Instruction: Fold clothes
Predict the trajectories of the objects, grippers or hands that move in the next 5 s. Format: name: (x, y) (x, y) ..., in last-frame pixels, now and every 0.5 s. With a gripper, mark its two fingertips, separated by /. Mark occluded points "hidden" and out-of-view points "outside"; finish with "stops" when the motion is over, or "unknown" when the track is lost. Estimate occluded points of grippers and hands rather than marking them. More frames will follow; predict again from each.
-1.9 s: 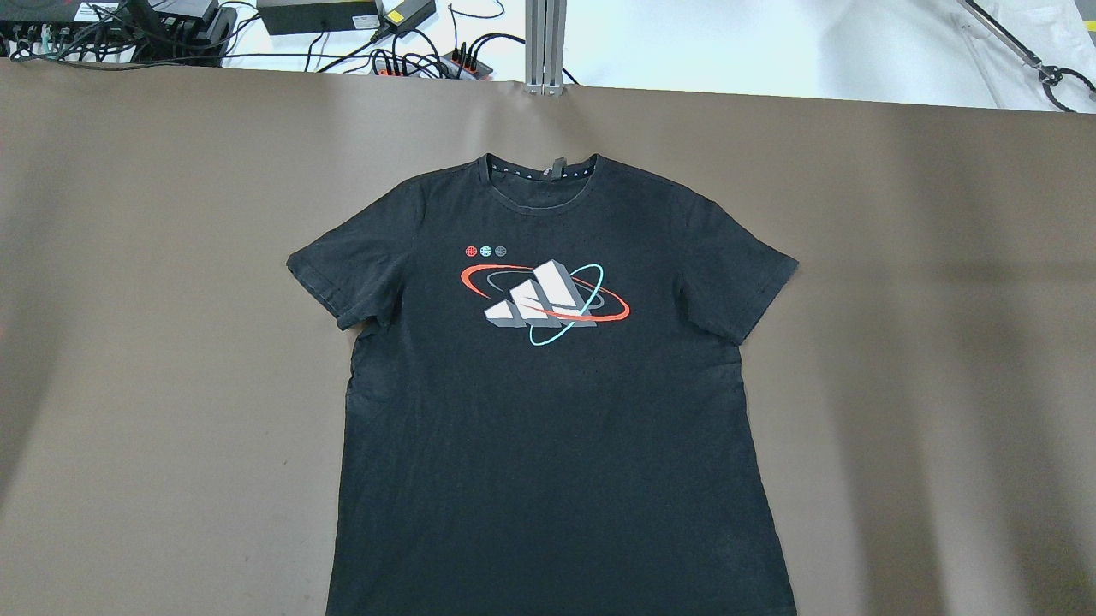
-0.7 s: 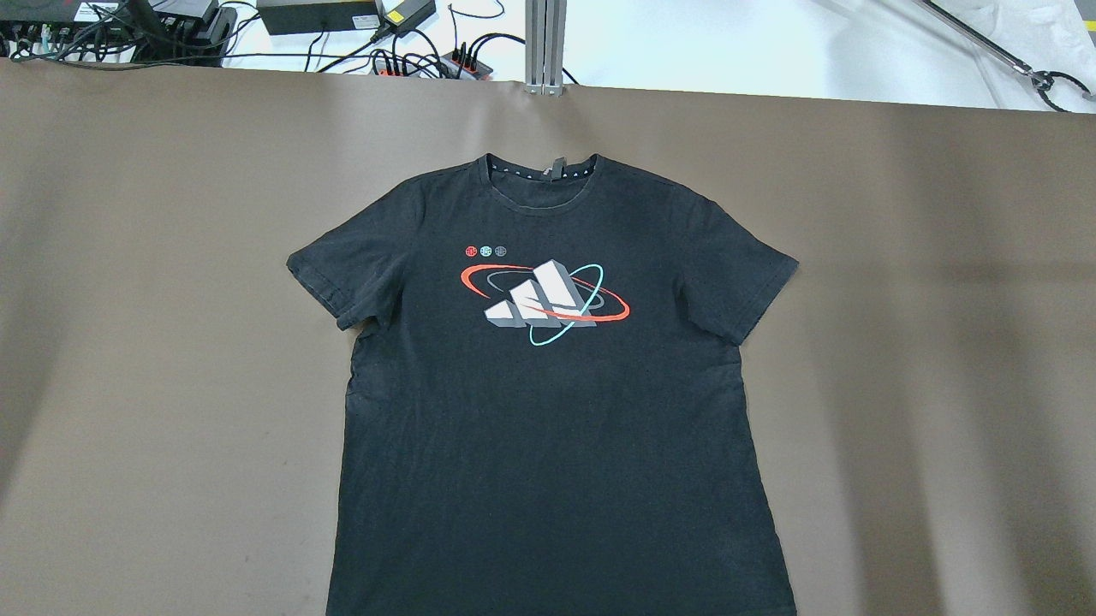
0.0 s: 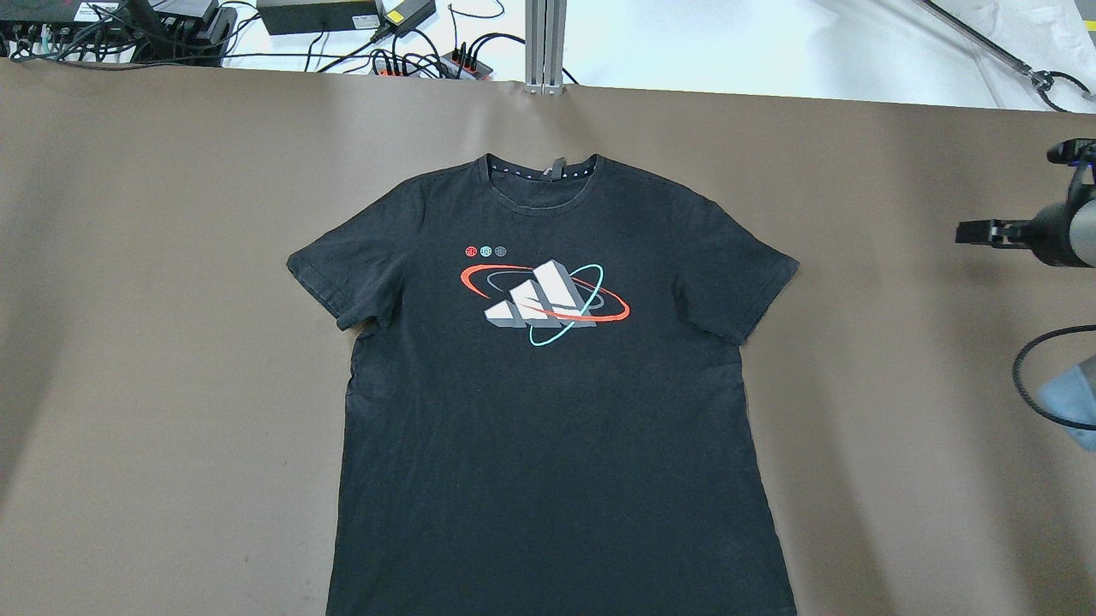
robot's right gripper: (954, 235)/(1016, 241) (868, 238)/(920, 256) (801, 262)/(847, 277) (769, 253)/(809, 267) (773, 256)/(805, 266) (778, 258)/(801, 266) (781, 254)/(782, 254) (723, 235)/(724, 236) (675, 235)/(675, 235) (655, 237)/(658, 238) (624, 249)/(660, 258)

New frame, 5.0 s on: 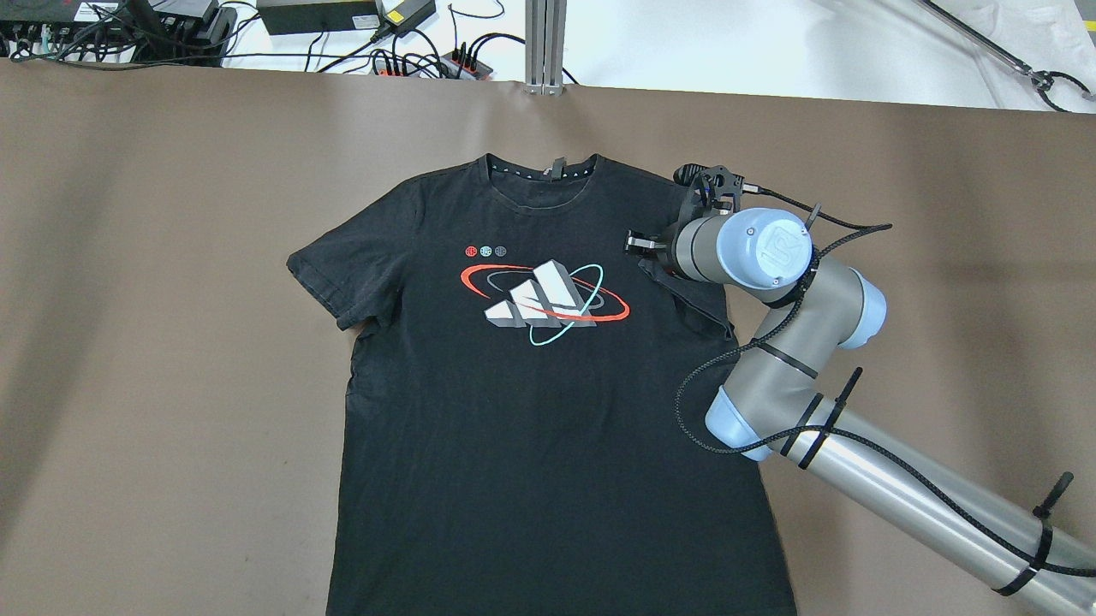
robot's left gripper: outside (2, 131)/(71, 148) (183, 203)/(238, 208) (250, 254)/(283, 253) (283, 264)/(303, 263) (302, 258)/(303, 258) (329, 243)/(330, 243) (422, 241)/(422, 240) (457, 245)/(457, 245) (479, 234)/(480, 234) (474, 228)/(494, 223)
robot's right gripper: (624, 249)/(660, 257) (619, 256)/(671, 268) (611, 260)/(663, 272) (603, 256)/(655, 271) (603, 255)/(654, 272) (606, 256)/(656, 273) stops

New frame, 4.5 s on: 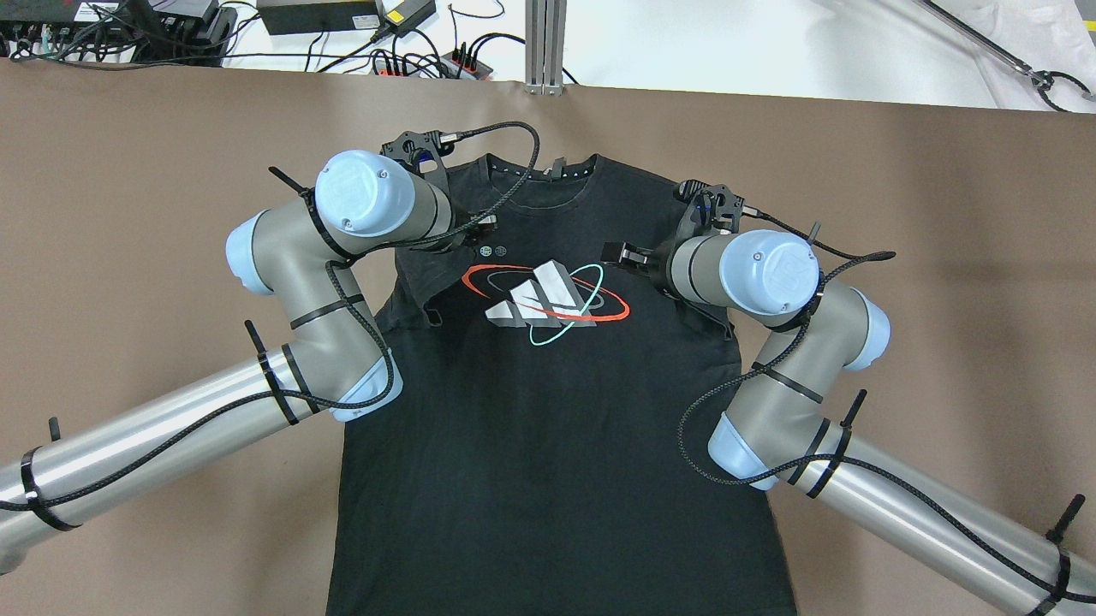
robot's left gripper: (480, 234)/(480, 234) (473, 228)/(494, 223) (389, 294)/(446, 280) (340, 350)/(398, 332) (334, 369)/(395, 347) (343, 367)/(404, 345) (346, 367)/(407, 345) (351, 365)/(412, 342) (333, 404)/(391, 376) (305, 550)/(362, 523) (302, 613)/(339, 594)
robot's right gripper: (611, 260)/(661, 276) (612, 262)/(663, 279) (627, 328)/(681, 349) (693, 447)/(749, 469) (747, 539)/(796, 558) (766, 589)/(808, 603) (767, 611)/outside (780, 614)/(783, 614) outside outside outside

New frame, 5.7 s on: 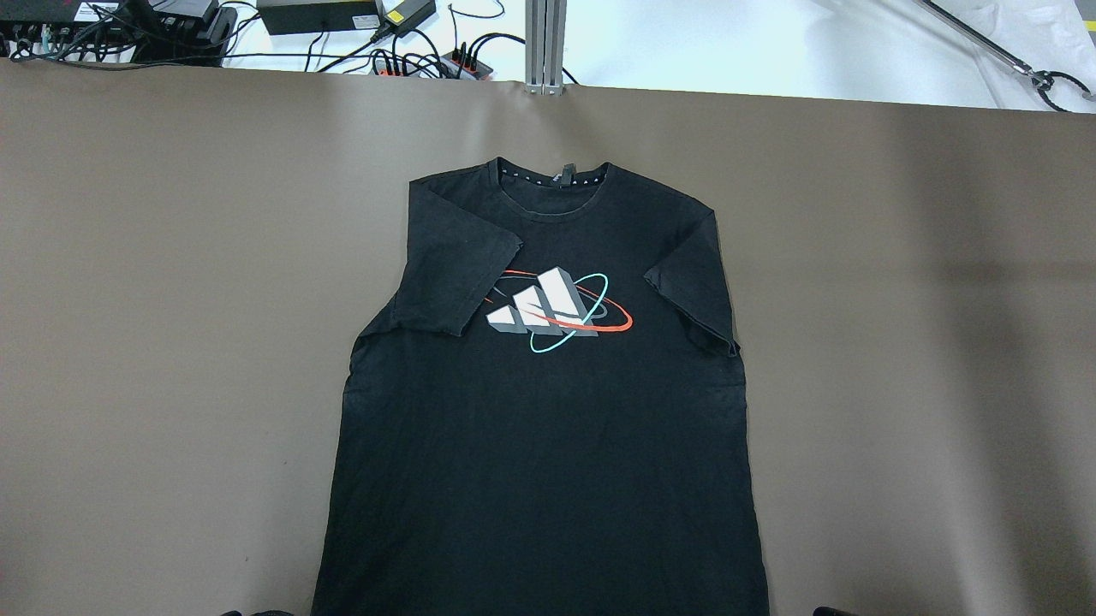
black printed t-shirt: (550, 409) (550, 409) (549, 409) (548, 409) (550, 385) (552, 349) (554, 313) (553, 295) (551, 286) (550, 281) (549, 277)
robot's left gripper: outside outside outside (297, 596)/(297, 595) (305, 534)/(306, 533) (334, 402)/(334, 402) (312, 318)/(312, 318) (303, 278)/(304, 277) (347, 220)/(347, 220) (360, 187)/(360, 187) (357, 173)/(377, 161)
robot's right gripper: outside outside outside outside (757, 542)/(759, 542) (762, 395)/(764, 395) (797, 294)/(799, 295) (775, 221)/(777, 222) (738, 196)/(740, 196) (732, 200)/(734, 200) (724, 197)/(742, 201)

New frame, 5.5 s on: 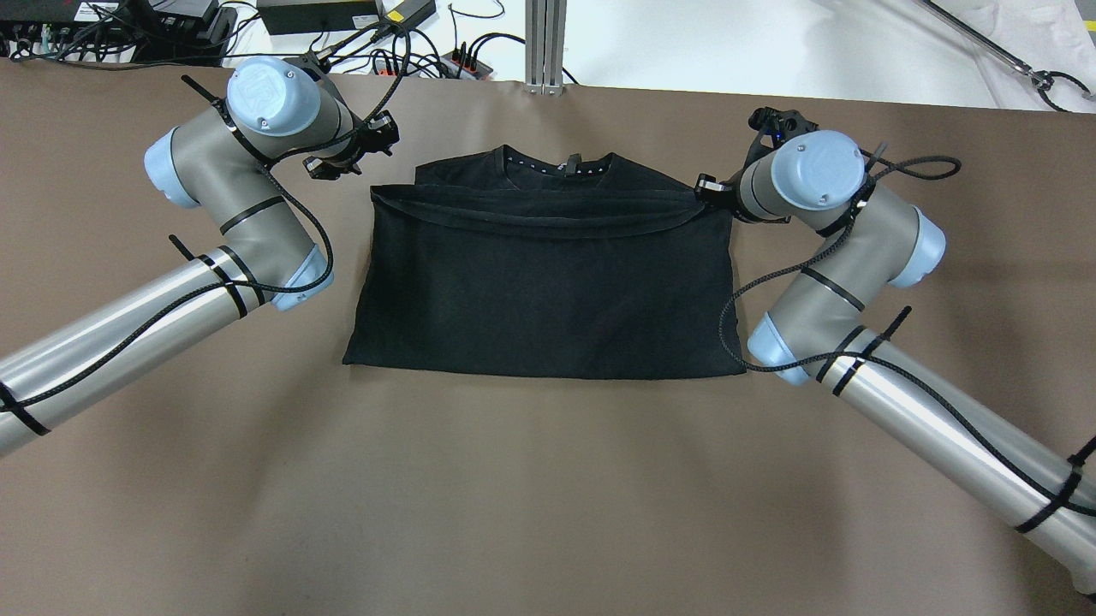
black printed t-shirt: (548, 272) (548, 272) (548, 272) (548, 272) (554, 286) (562, 307) (567, 371) (569, 398) (570, 426) (570, 441) (570, 441)
robot's left gripper: (356, 166)/(387, 147) (353, 165)/(393, 140) (355, 165)/(398, 138) (356, 165)/(399, 138) (359, 164)/(403, 136) (365, 169)/(409, 141) (372, 169)/(415, 139) (381, 191)/(427, 157) (361, 266)/(411, 229) (319, 347)/(367, 314) (328, 379)/(366, 352)
robot's right gripper: (702, 218)/(734, 231) (704, 304)/(737, 317) (710, 350)/(744, 363) (718, 363)/(751, 375) (728, 371)/(733, 373) (709, 452)/(710, 453) outside outside (594, 518)/(652, 536) (617, 417)/(671, 440) (635, 382)/(688, 404)

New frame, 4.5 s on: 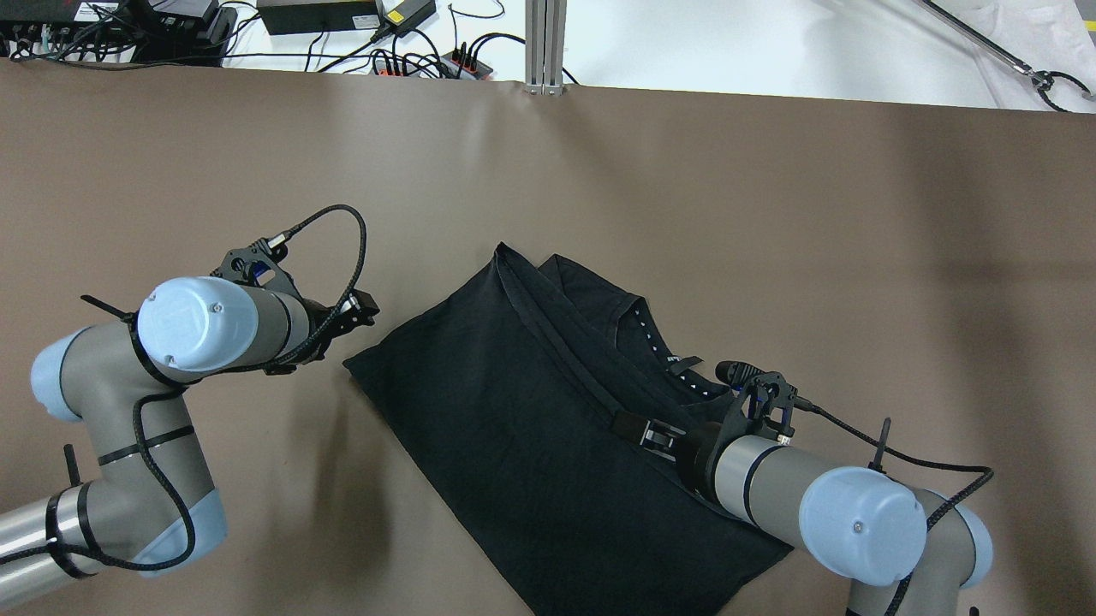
black printed t-shirt: (570, 441) (570, 441) (569, 440) (561, 429) (552, 405) (542, 348) (541, 339) stops
robot's left gripper: (319, 349)/(367, 316) (328, 379)/(366, 353) (352, 368)/(363, 359) (356, 313)/(357, 313) (420, 189)/(421, 188) (486, 130)/(487, 130) (494, 118)/(494, 117) (465, 131)/(496, 113) (433, 147)/(480, 119) stops
robot's right gripper: (618, 416)/(671, 438) (635, 381)/(688, 403) (637, 381)/(690, 403) (636, 382)/(689, 404) (637, 385)/(690, 406) (637, 384)/(690, 406) (630, 386)/(683, 407) (581, 400)/(635, 416) (575, 475)/(588, 472) (590, 485)/(599, 481) (591, 487)/(610, 478)

